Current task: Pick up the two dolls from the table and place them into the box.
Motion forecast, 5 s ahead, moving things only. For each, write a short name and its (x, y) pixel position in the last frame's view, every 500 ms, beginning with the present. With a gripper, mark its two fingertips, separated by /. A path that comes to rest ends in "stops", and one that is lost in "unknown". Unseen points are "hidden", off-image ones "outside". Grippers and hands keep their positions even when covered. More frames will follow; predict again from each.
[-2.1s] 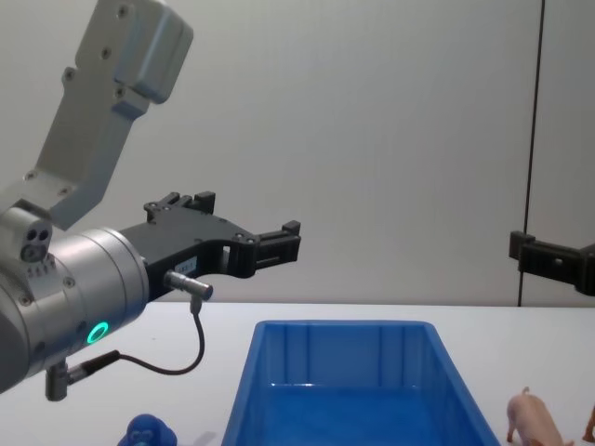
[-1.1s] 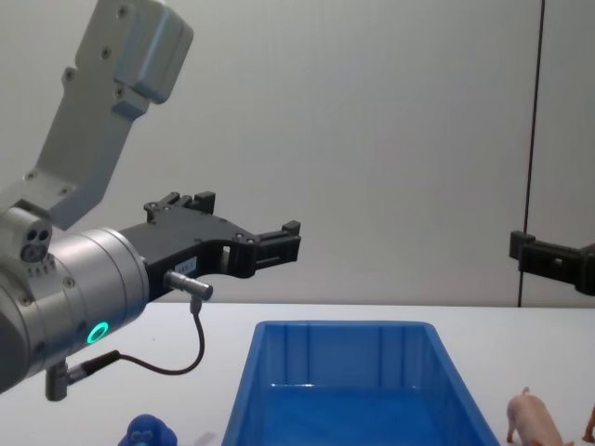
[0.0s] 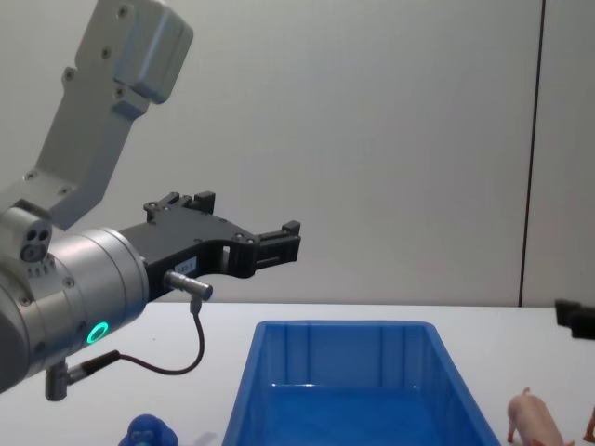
brown toy animal: (592, 425) (592, 425) (592, 425) (592, 423) (591, 398) (578, 340) (519, 329) (416, 405) (374, 442) stops
robot's right gripper: (558, 316)/outside (590, 372)/outside outside outside outside (581, 362)/outside (489, 305)/(521, 291) (384, 340)/(427, 317) (355, 347)/(429, 308) (427, 346)/(498, 311) (487, 381)/(556, 345)

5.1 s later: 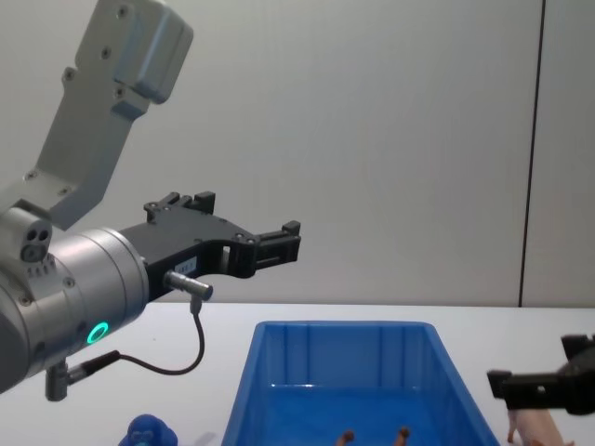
pink toy pig: (535, 427) (535, 427) (535, 427) (530, 427) (522, 380) (494, 287) (428, 327) (355, 401) stops
robot's left gripper: (207, 200)/(286, 228) (207, 200)/(286, 228) (207, 200)/(286, 228) (207, 200)/(286, 228) (207, 200)/(286, 228) (207, 200)/(286, 228) (207, 200)/(286, 228) (207, 200)/(286, 228) (207, 200)/(286, 228) (202, 207)/(282, 235) (162, 256)/(243, 285)
robot's right gripper: (494, 391)/(563, 355) (505, 441)/(573, 403) outside/(570, 437) outside (509, 422)/(534, 412) (484, 320)/(510, 313) (418, 305)/(446, 295) (377, 333)/(436, 308) (427, 333)/(492, 304) (463, 341)/(526, 312) (474, 343)/(536, 313)

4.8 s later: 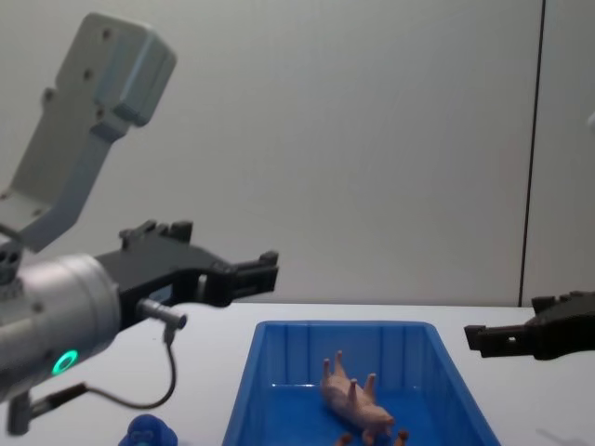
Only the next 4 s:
blue toy gorilla: (148, 436) (148, 436) (148, 436) (148, 436) (148, 436) (147, 432) (160, 393) (206, 349) (273, 367)
robot's left gripper: (182, 232)/(262, 260) (136, 291)/(216, 319) (111, 351)/(185, 382) (115, 391)/(182, 424) (117, 405)/(180, 439) (138, 419)/(175, 441) (150, 389)/(178, 406) (216, 299)/(236, 314) (294, 247)/(330, 275)

